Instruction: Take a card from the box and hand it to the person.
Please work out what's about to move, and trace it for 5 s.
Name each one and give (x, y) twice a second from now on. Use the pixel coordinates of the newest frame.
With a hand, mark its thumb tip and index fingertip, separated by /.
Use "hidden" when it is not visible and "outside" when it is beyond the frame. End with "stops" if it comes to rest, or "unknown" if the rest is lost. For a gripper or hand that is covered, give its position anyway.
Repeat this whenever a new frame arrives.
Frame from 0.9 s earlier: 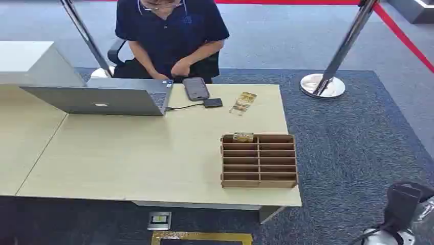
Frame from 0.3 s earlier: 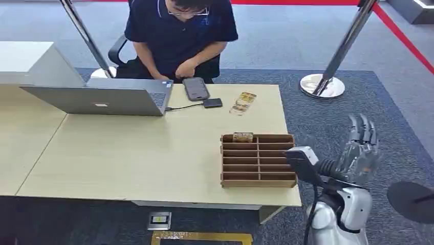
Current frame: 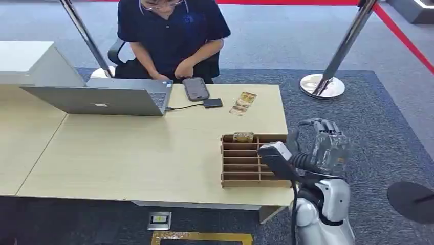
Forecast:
robot hand: (293, 132)/(300, 123) (275, 133)/(290, 112) (260, 132)/(275, 108) (253, 126)/(254, 118) (252, 133)/(255, 123) (251, 139)/(254, 126) (248, 141)/(251, 127) (245, 139)/(248, 123) (244, 139)/(247, 126) (243, 138)/(246, 129) (243, 137)/(245, 132)

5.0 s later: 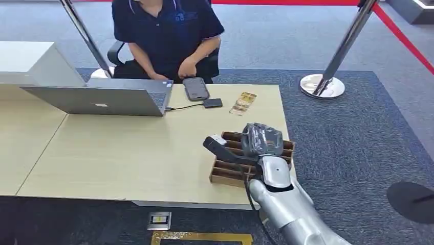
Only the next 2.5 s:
wooden divided box: (252, 162) (243, 164) (241, 164) stops
gold patterned card: (243, 138) hidden hidden (239, 134) (235, 123) (230, 98)
robot hand: (243, 137)/(245, 132) (241, 138)/(243, 133) (239, 137)/(241, 132) (235, 134)/(237, 129) (231, 121)/(232, 117) (231, 99)/(231, 93)

